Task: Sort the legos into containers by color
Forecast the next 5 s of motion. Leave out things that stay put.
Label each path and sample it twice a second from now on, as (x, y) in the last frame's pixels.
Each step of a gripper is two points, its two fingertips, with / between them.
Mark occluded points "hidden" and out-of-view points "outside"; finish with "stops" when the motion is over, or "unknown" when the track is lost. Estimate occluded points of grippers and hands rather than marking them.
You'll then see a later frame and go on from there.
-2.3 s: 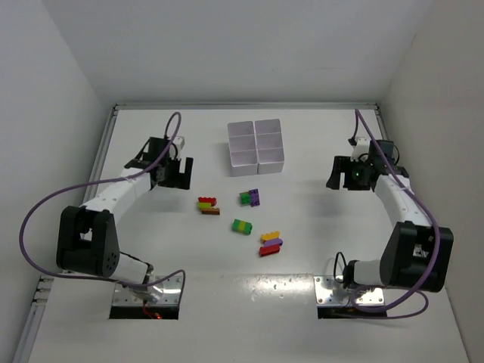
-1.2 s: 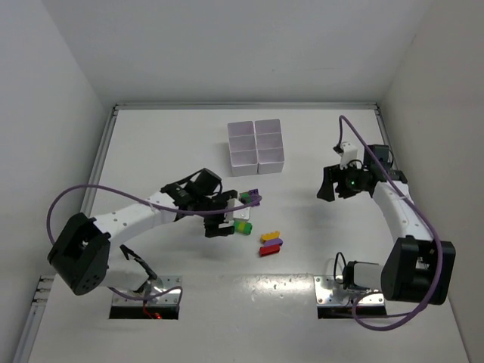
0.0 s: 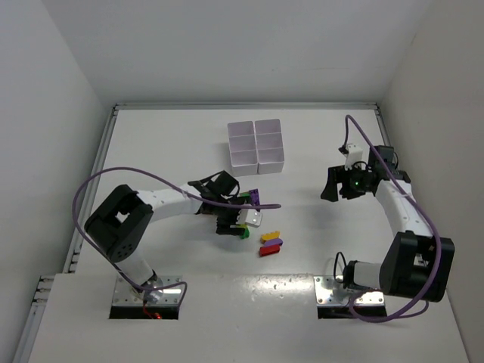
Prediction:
green square brick: (245, 234) (244, 234) (244, 234) (249, 225) (254, 196) (257, 179) (258, 181) hidden hidden hidden hidden
small lime brick: (243, 227) hidden hidden hidden (253, 181) (253, 182) (255, 184) hidden hidden hidden hidden
robot's left gripper: (242, 215)/(237, 235) (244, 213)/(233, 234) (248, 221)/(233, 234) (243, 225)/(236, 232) (244, 183)/(247, 192) (246, 179)/(251, 188) (250, 182)/(254, 190) (249, 179)/(254, 188) stops
robot's right gripper: (322, 196)/(339, 192) (322, 196)/(339, 192) (324, 195)/(341, 192) (325, 195)/(342, 192) (291, 179)/(302, 174) (263, 167)/(269, 169) (257, 174)/(262, 175) (258, 181)/(261, 182) (256, 182)/(258, 183) (256, 179)/(258, 180) (258, 177)/(260, 178)

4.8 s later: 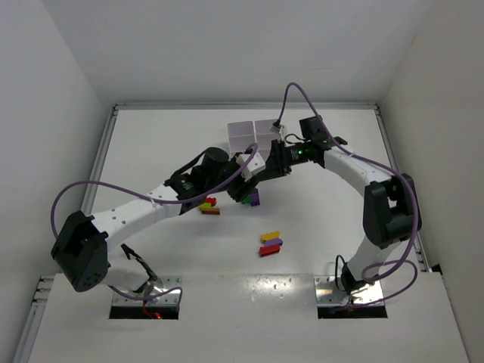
green square brick: hidden hidden (281, 163) (281, 165) (267, 166) (253, 166) (248, 165) (242, 164) (224, 167) (205, 170) (205, 178)
small lime brick: hidden (256, 182) (271, 170) (276, 168) (262, 170) hidden hidden hidden hidden hidden hidden
robot's left gripper: (249, 175)/(257, 189) (249, 178)/(254, 187) (204, 174)/(211, 181) (179, 183)/(188, 186) (195, 165)/(206, 173) (229, 177)/(234, 191) (235, 170)/(243, 185) (234, 167)/(240, 175) (226, 176)/(232, 184) (181, 187)/(188, 194) (161, 205)/(168, 210)
robot's right gripper: (256, 178)/(258, 179) (259, 177)/(260, 178) (279, 166)/(282, 167) (281, 170)/(284, 171) (272, 169)/(275, 170) (246, 170)/(247, 171) (244, 170)/(245, 171) (242, 170)/(244, 171) (239, 167)/(240, 168) (207, 158)/(211, 156) (207, 184)/(212, 181)

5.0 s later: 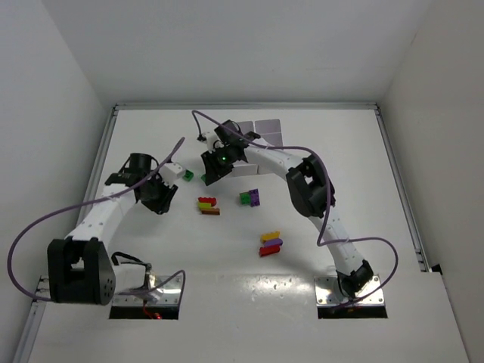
red brick: (207, 200) (207, 200) (207, 200) (207, 200) hidden hidden hidden hidden (222, 202) (228, 199) (231, 195)
longer lime brick: (204, 206) (204, 206) (204, 206) (204, 206) hidden hidden hidden hidden hidden (221, 202) (223, 199)
robot's left gripper: (161, 205)/(168, 210) (165, 197)/(174, 204) (166, 188)/(178, 196) (198, 196)/(200, 211) (220, 207)/(217, 215) (222, 207)/(218, 217) (217, 210)/(215, 217) (219, 211)/(218, 214) (230, 223)/(228, 226) (236, 216)/(233, 218) (238, 213)/(236, 215)
robot's right gripper: (207, 184)/(212, 181) (206, 186)/(211, 183) (202, 185)/(215, 176) (236, 158)/(249, 147) (276, 186)/(288, 179) (283, 180)/(296, 175) (283, 179)/(295, 174) (273, 176)/(283, 176) (241, 176)/(245, 178) (231, 196)/(239, 191) (229, 198)/(237, 194)

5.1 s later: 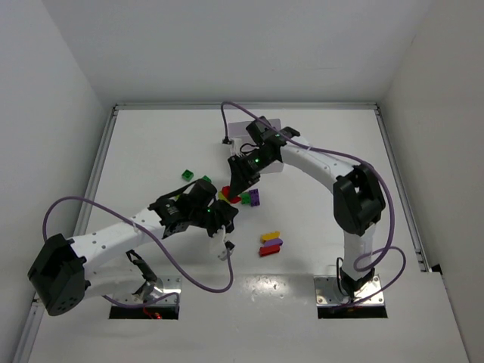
red brick: (231, 194) (254, 161) (314, 161) (316, 160) (316, 160) (314, 159) (301, 157) (286, 158) (277, 159) (271, 159) (271, 159)
longer lime brick: (224, 198) (245, 163) (307, 161) (310, 161) (309, 160) (307, 159) (294, 157) (277, 158) (268, 160) (264, 160) (263, 160)
robot's left gripper: (238, 212)/(235, 215) (239, 212)/(236, 215) (242, 188)/(242, 192) (234, 208)/(235, 211) (235, 245)/(235, 249) (232, 250)/(231, 262) (262, 188)/(264, 203) (257, 170)/(260, 177) (262, 167)/(262, 172) (262, 163)/(263, 168) (262, 159)/(261, 166)
robot's right gripper: (230, 197)/(233, 195) (252, 163)/(256, 161) (313, 162)/(318, 164) (313, 158)/(318, 159) (313, 158)/(318, 159) (313, 161)/(317, 162) (299, 159)/(300, 160) (280, 161)/(279, 162) (275, 161)/(274, 161) (269, 161)/(268, 161) (268, 161)/(268, 161)

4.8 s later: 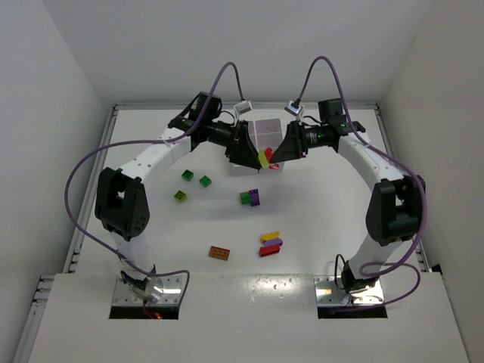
red brick: (271, 159) (269, 159) (275, 155) (309, 139) (319, 155) (316, 158) (313, 162) stops
longer lime brick: (263, 160) (262, 160) (256, 163) (225, 176) hidden (165, 210) (171, 207) stops
robot's left gripper: (262, 160)/(261, 167) (261, 160)/(261, 163) (258, 164)/(259, 168) (211, 173)/(216, 179) (160, 200)/(167, 206) (161, 208)/(167, 213) (165, 202)/(176, 211) (220, 186)/(223, 203) (252, 248)/(251, 262) (261, 252)/(262, 266) (261, 246)/(264, 259)
robot's right gripper: (269, 161)/(268, 161) (267, 161)/(266, 161) (268, 160)/(267, 160) (307, 143)/(311, 142) (317, 156)/(322, 155) (314, 161)/(319, 160) (305, 165)/(318, 163) (304, 181)/(314, 171) (317, 187)/(330, 180) (322, 186)/(337, 181) (323, 186)/(338, 181)

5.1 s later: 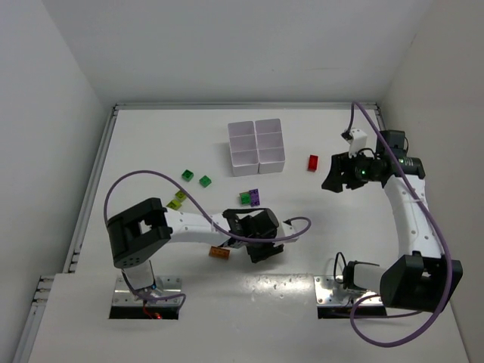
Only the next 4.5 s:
yellow, purple and red brick stack: hidden hidden (272, 245) (273, 243) (274, 240) hidden (269, 204) (272, 199) stops
robot's left gripper: (262, 245)/(266, 258) (269, 245)/(274, 258) (278, 240)/(285, 251) (267, 225)/(279, 244) (266, 234)/(277, 253) (271, 230)/(281, 246) (262, 191)/(272, 208) (264, 189)/(274, 207) stops
robot's right gripper: (323, 185)/(338, 181) (322, 186)/(337, 182) (322, 187)/(336, 183) (321, 189)/(335, 185) (320, 189)/(334, 186) (315, 189)/(328, 189) (295, 179)/(303, 183) (281, 177)/(286, 179) (275, 192)/(279, 192) (277, 196)/(279, 195)

